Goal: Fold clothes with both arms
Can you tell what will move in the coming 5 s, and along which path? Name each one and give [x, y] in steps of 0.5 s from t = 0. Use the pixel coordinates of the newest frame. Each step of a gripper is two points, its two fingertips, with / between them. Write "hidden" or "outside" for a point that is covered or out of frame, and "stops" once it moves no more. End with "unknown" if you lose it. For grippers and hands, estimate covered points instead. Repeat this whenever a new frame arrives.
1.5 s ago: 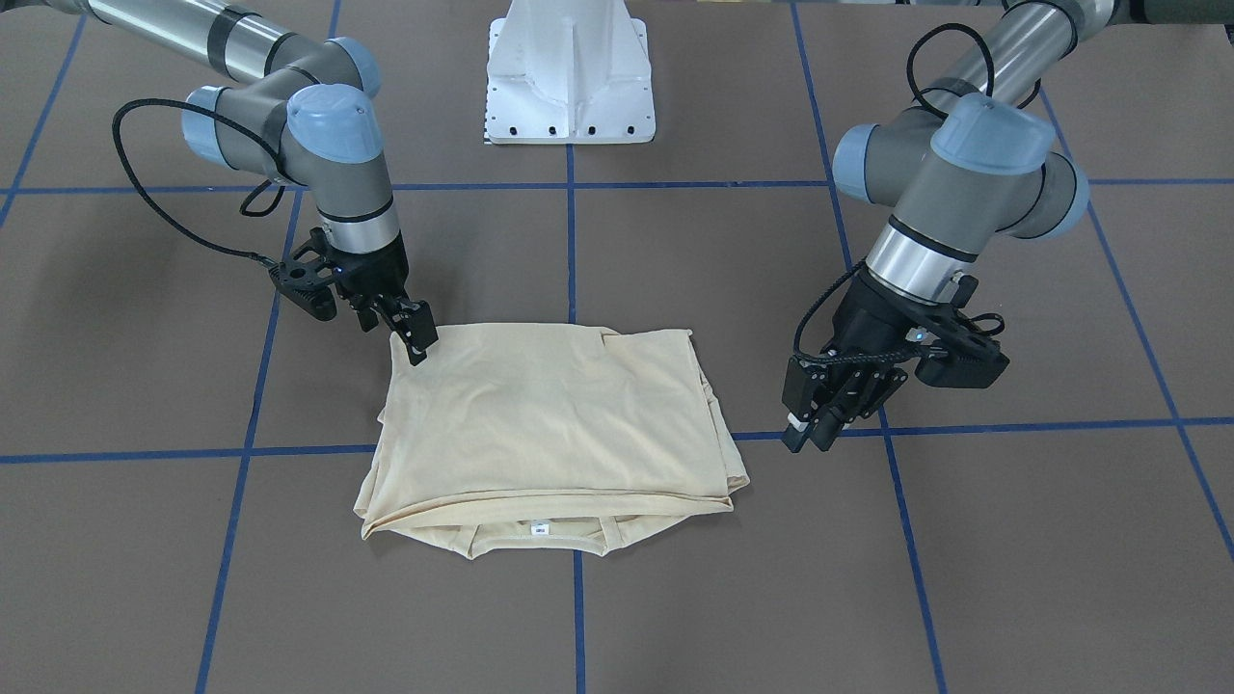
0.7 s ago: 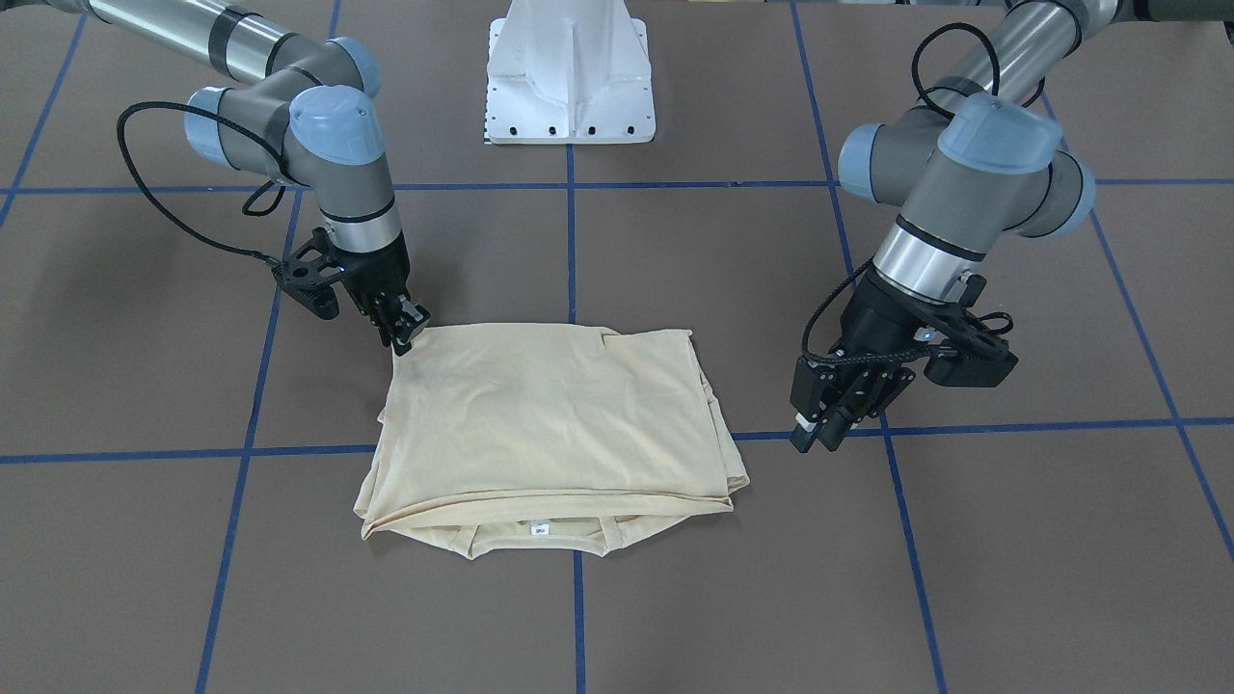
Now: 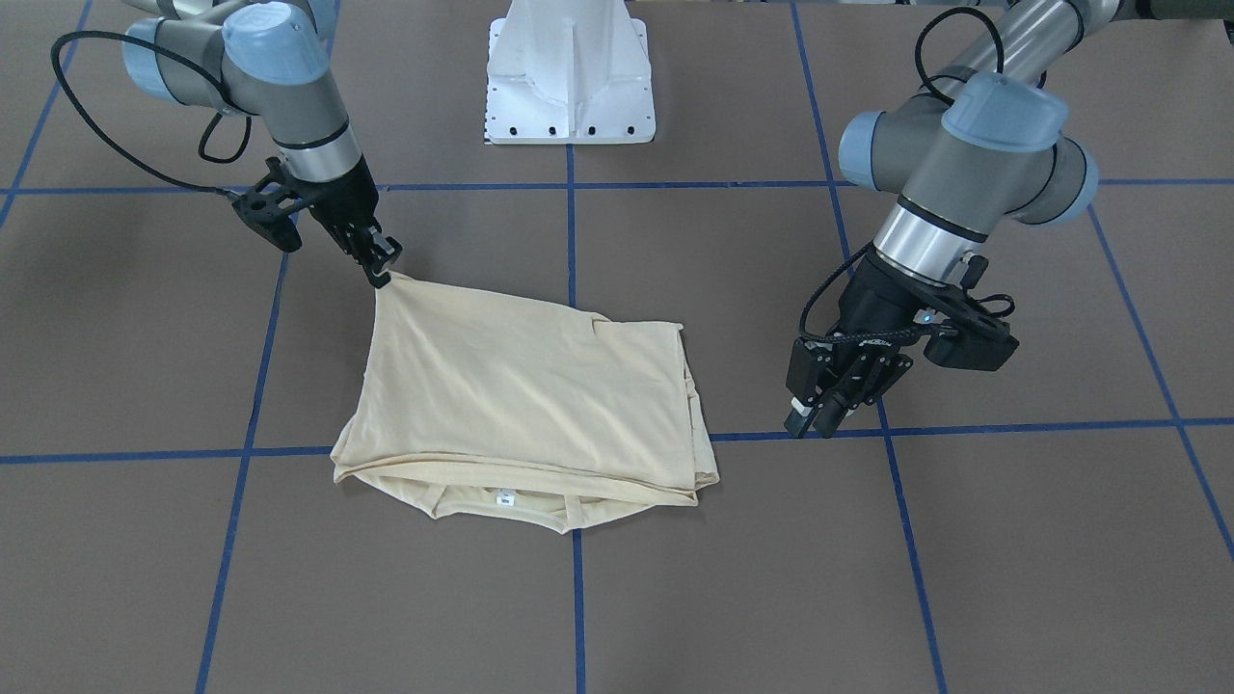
cream T-shirt: [522, 405] [496, 334] [469, 263] [465, 251] [465, 251] [465, 251] [465, 251] [465, 251] [465, 251] [465, 251] [477, 260]
robot's left gripper: [820, 435]/[793, 435] [773, 352]/[744, 348] [734, 263]/[693, 254] [714, 220]/[664, 219] [665, 220]/[625, 223] [651, 240]/[613, 245] [652, 247]/[615, 253] [646, 243]/[610, 249] [637, 245]/[604, 250] [624, 252]/[611, 254] [632, 265]/[631, 265]
robot's right gripper: [383, 289]/[382, 289] [405, 146]/[404, 146] [424, 80]/[402, 69] [449, 151]/[408, 126] [417, 256]/[369, 227] [413, 276]/[365, 247] [412, 278]/[364, 249] [411, 282]/[363, 253] stops

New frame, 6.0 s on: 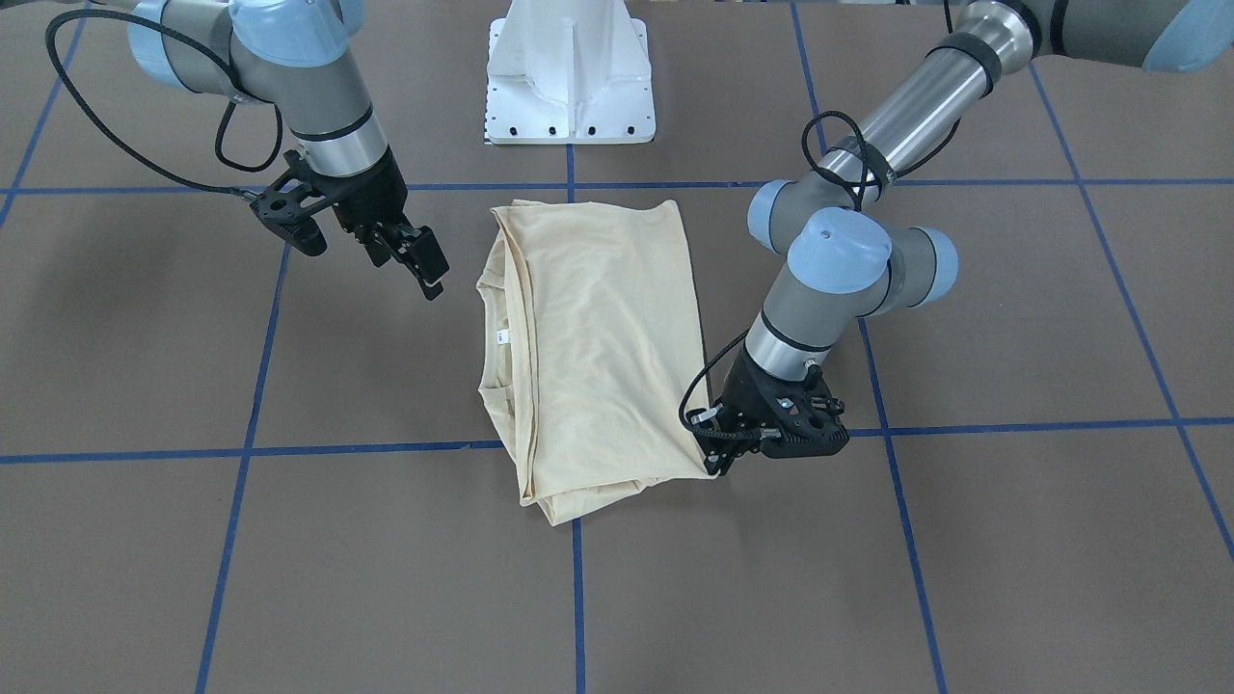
robot's left gripper: [714, 464]/[711, 464] [754, 476]/[703, 478] [777, 415]/[716, 411] [782, 406]/[721, 403] stops
robot's right gripper: [432, 294]/[384, 264] [475, 286]/[426, 258] [533, 250]/[491, 223] [536, 249]/[496, 221] [531, 251]/[502, 230] [520, 245]/[516, 242] [520, 240]/[519, 239] [518, 236]/[516, 235] [531, 244]/[502, 223] [530, 245]/[504, 226] [519, 239]/[517, 238]

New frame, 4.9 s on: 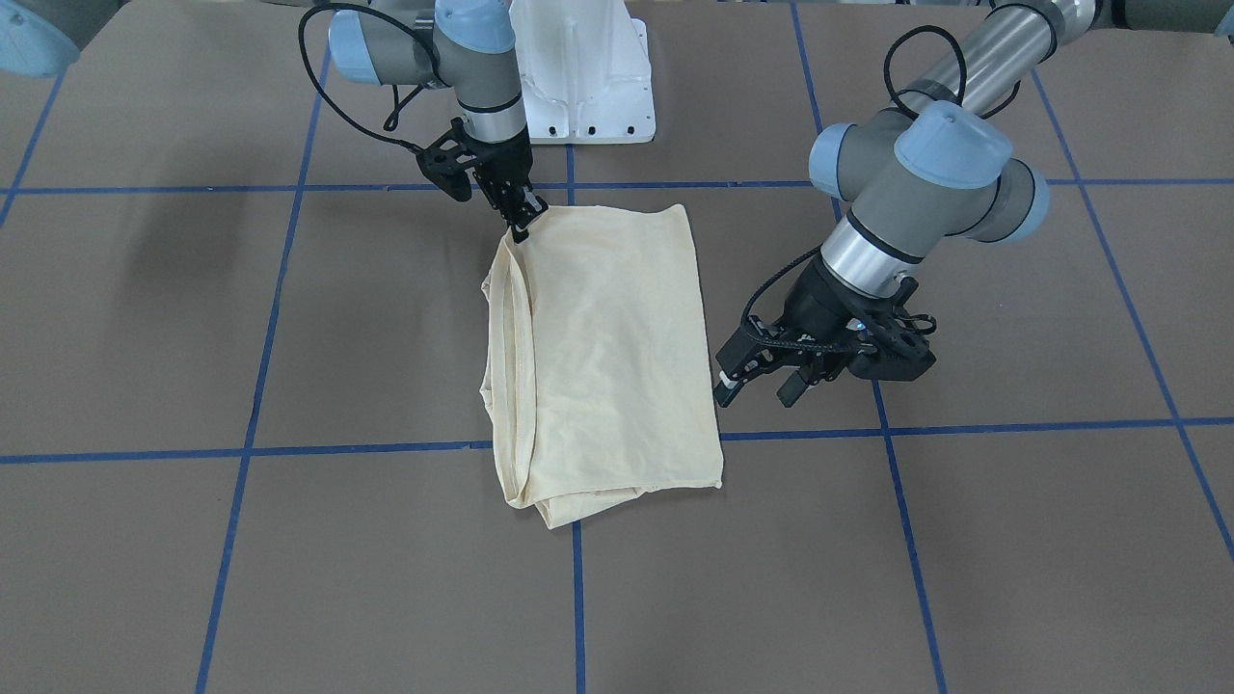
cream T-shirt: [600, 359] [598, 357] [595, 356] [593, 354] [591, 353] [590, 352] [590, 352] [590, 351] [582, 330] [573, 309] [574, 326]
robot's left gripper: [781, 402]/[721, 401] [779, 396]/[720, 394] [772, 340]/[721, 340] [710, 241]/[669, 247] [681, 195]/[645, 207] [670, 188]/[646, 197] [670, 192]/[647, 201] [666, 197]/[651, 202] [653, 192]/[652, 192] [642, 145]/[641, 145] [658, 200]/[657, 200]
robot's right gripper: [520, 241]/[515, 237] [520, 237]/[518, 236] [505, 231]/[503, 230] [500, 227]/[499, 225] [500, 223]/[498, 221] [499, 222]/[498, 220] [498, 222]/[496, 221] [498, 222]/[496, 221] [497, 221]/[495, 220] [480, 182]/[479, 180] [478, 230]/[477, 229]

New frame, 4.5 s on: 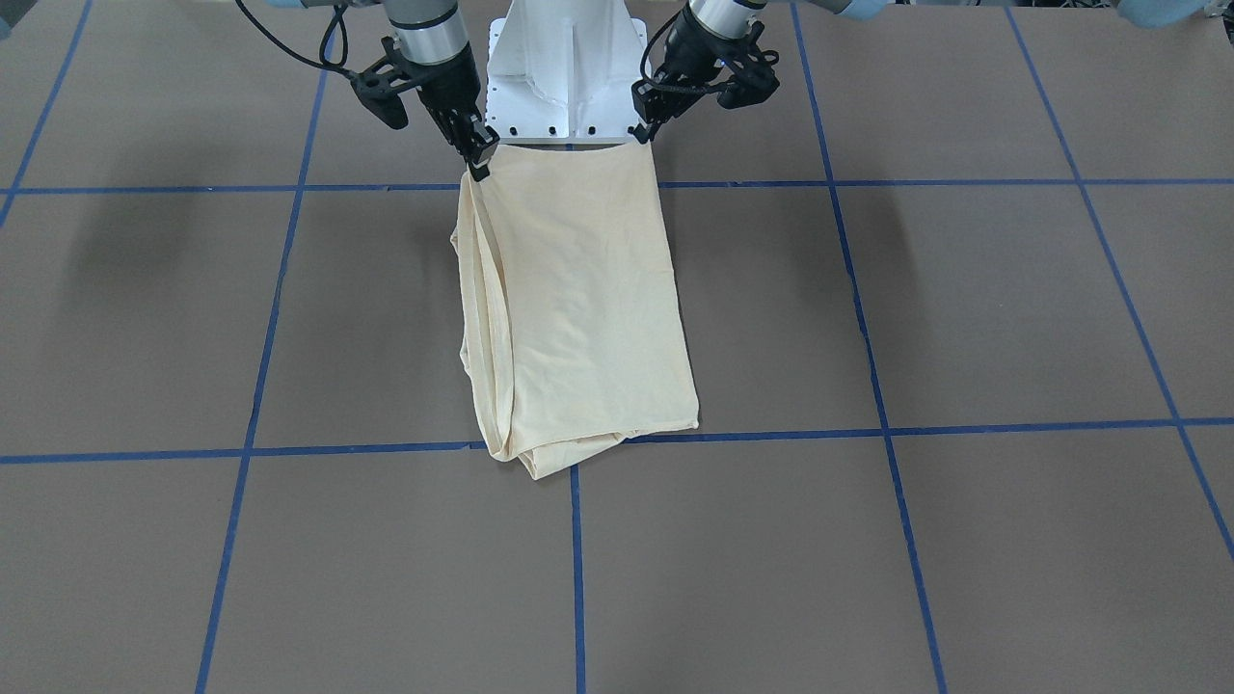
cream T-shirt: [573, 308] [574, 326] [575, 350] [575, 375] [575, 395] stops
robot's left gripper: [642, 146]/[641, 146] [657, 197]/[656, 197] [690, 317]/[690, 318] [704, 393]/[702, 393] [742, 445]/[719, 453] [782, 444]/[744, 450] [940, 431]/[895, 422] [1189, 410]/[1133, 391] outside outside outside
robot's right gripper: [481, 182]/[479, 181] [478, 228]/[476, 226] [478, 339]/[477, 337] [497, 438]/[495, 436] [499, 532]/[458, 502] [453, 552]/[388, 511] [177, 547]/[101, 524] outside outside outside outside

